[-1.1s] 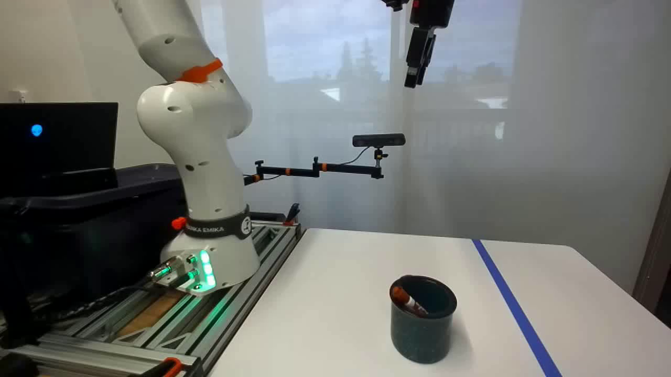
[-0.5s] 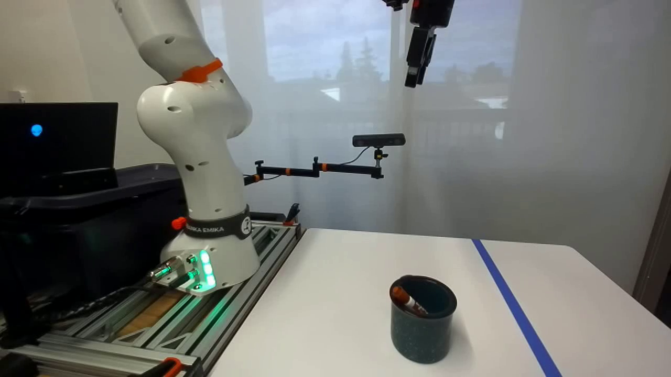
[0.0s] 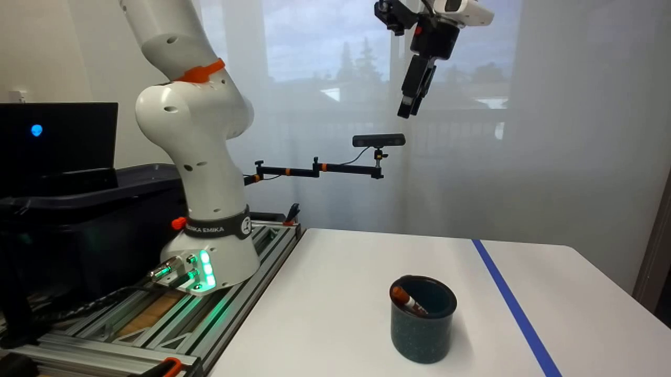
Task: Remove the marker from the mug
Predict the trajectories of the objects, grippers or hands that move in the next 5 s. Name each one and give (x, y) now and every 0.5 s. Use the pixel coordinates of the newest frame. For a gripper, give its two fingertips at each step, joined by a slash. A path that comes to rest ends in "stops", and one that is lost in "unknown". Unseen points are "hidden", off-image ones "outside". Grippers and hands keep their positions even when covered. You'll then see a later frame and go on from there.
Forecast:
marker with orange cap: (417, 310) (417, 310) (417, 310) (417, 310) (417, 310) (417, 310) (417, 310) (417, 310) (417, 310) (418, 309) (430, 291)
gripper: (403, 118)/(411, 116) (403, 158)/(411, 158) (406, 175)/(404, 168) (418, 221)/(410, 204) (431, 265)/(418, 241) (424, 281)/(417, 266) (416, 294)/(409, 278) (417, 301)/(408, 287) (421, 306)/(411, 292) (417, 315)/(408, 301) (431, 294)/(425, 287)

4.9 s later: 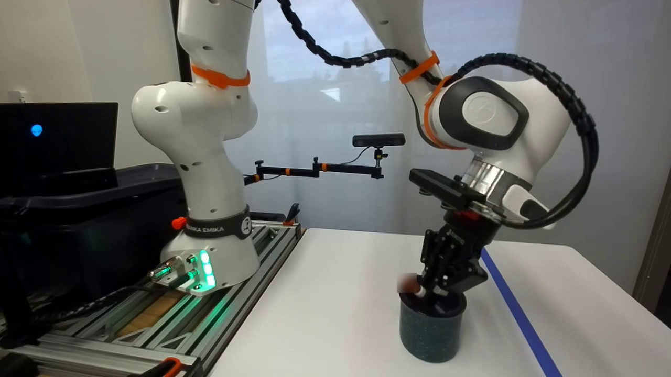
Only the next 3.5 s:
marker with orange cap: (429, 299) (433, 268) (426, 286) (414, 329) (402, 372) (393, 375) (382, 376) (379, 376)
gripper: (427, 305)/(421, 297) (433, 262)/(428, 255) (422, 310)/(422, 302) (415, 363)/(418, 355) outside/(408, 376) outside/(415, 362) (418, 297)/(428, 272) (443, 234)/(433, 220)

